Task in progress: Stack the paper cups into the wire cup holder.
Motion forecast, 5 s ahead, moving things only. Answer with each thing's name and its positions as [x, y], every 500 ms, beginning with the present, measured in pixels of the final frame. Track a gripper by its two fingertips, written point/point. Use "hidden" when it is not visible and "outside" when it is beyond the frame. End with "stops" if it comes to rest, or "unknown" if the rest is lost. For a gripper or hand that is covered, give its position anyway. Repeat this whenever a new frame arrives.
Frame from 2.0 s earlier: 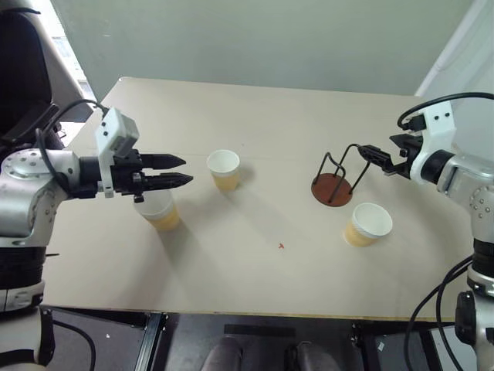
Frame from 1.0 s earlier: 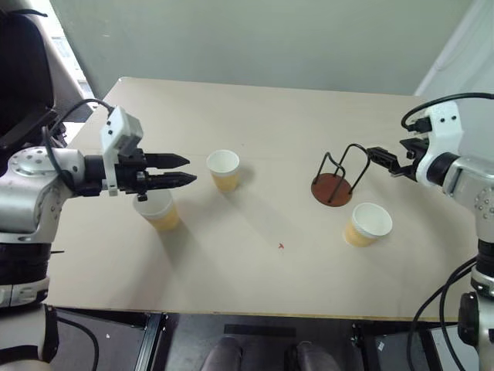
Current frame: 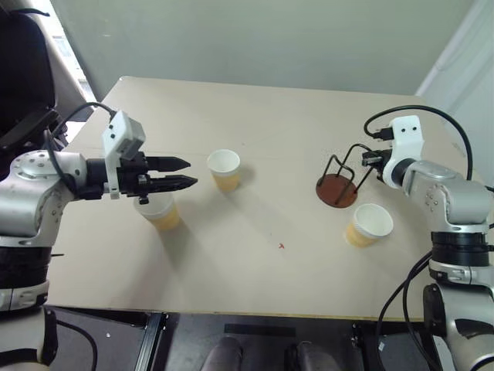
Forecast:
wire cup holder with brown base: [342, 179] [335, 180] [287, 219] [280, 233] [280, 238] stops
yellow and white paper cup: [368, 225] [368, 225] [368, 225] [368, 225] [368, 225] [368, 225] [368, 225] [368, 225] [368, 225] [368, 225] [364, 208]
left gripper: [198, 180]/[191, 165] [198, 180]/[191, 165] [196, 181]/[189, 167] [198, 187]/[192, 171] [200, 197]/[197, 179] [198, 218]/[198, 197] [203, 217]/[203, 198] [212, 214]/[213, 194] stops
right gripper: [362, 161]/[364, 155] [354, 159]/[354, 155] [290, 188]/[293, 183] [282, 200]/[284, 195] [283, 205]/[286, 200] [283, 210]/[289, 200] [293, 223]/[308, 196] [351, 220]/[369, 189] [350, 243]/[364, 208] [350, 251]/[360, 218] [351, 221]/[361, 209]

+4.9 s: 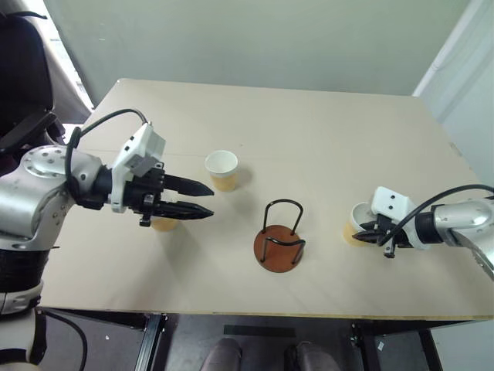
yellow and white paper cup: [366, 224] [355, 145] [325, 182] [295, 219] [283, 233] stops
yellow and white paper cup: [224, 169] [224, 169] [224, 169] [224, 169] [224, 169] [224, 169] [224, 169] [224, 169] [238, 164] [277, 167] [287, 193]
left gripper: [215, 213]/[215, 193] [214, 212]/[214, 192] [212, 214]/[212, 194] [211, 216]/[210, 196] [205, 198]/[204, 178] [214, 176]/[215, 156] [211, 179]/[216, 162] [217, 179]/[219, 173] [232, 175]/[232, 170] [262, 178]/[261, 168] [270, 202]/[270, 193]
right gripper: [352, 236]/[360, 225] [346, 161]/[367, 145] [326, 195]/[334, 173] [305, 228]/[301, 201] [307, 206]/[306, 167] [325, 197]/[325, 154] [326, 212]/[334, 173] [326, 215]/[337, 178] [329, 214]/[340, 176] [357, 219]/[364, 176] [366, 223]/[374, 179]

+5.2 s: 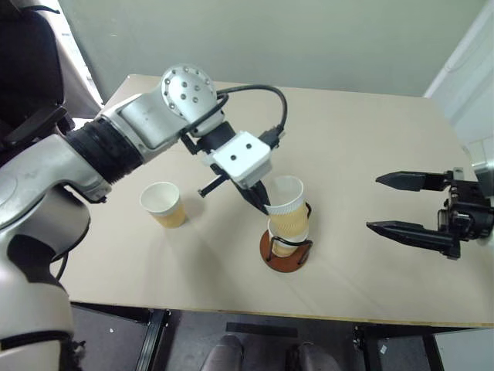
yellow and white paper cup: [286, 207] [285, 218] [287, 226] stops
yellow and white paper cup: [157, 207] [157, 207] [157, 207] [157, 207] [157, 207] [157, 207] [160, 206] [186, 192] [262, 169] [273, 181] [284, 192]
left gripper: [269, 215]/[271, 206] [262, 223]/[275, 213] [248, 218]/[281, 190] [182, 192]/[198, 157] [159, 211]/[176, 176] [150, 230]/[168, 196] [158, 227]/[169, 204] [185, 207]/[185, 198] [255, 189]/[252, 173] [263, 199]/[263, 186] [272, 210]/[274, 198]
right gripper: [366, 224]/[375, 180] [366, 221]/[377, 178] [363, 221]/[373, 177] [358, 221]/[364, 178] [357, 226]/[363, 184] [357, 229]/[363, 187] [357, 227]/[364, 185] [357, 228]/[366, 185] [363, 230]/[370, 185] [364, 235]/[375, 190] [366, 240]/[380, 195]

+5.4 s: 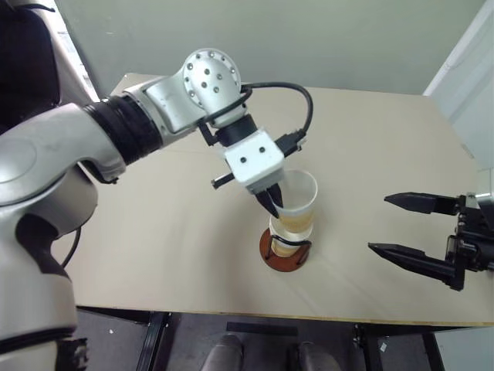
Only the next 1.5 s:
yellow and white paper cup: [293, 201] [292, 221] [289, 221] [282, 221]
left gripper: [279, 218]/[283, 208] [272, 217]/[312, 186] [207, 208]/[204, 182] [169, 218]/[156, 195]
right gripper: [367, 244]/[384, 199] [364, 246]/[378, 199] [403, 230]/[423, 203] [424, 231]/[443, 209]

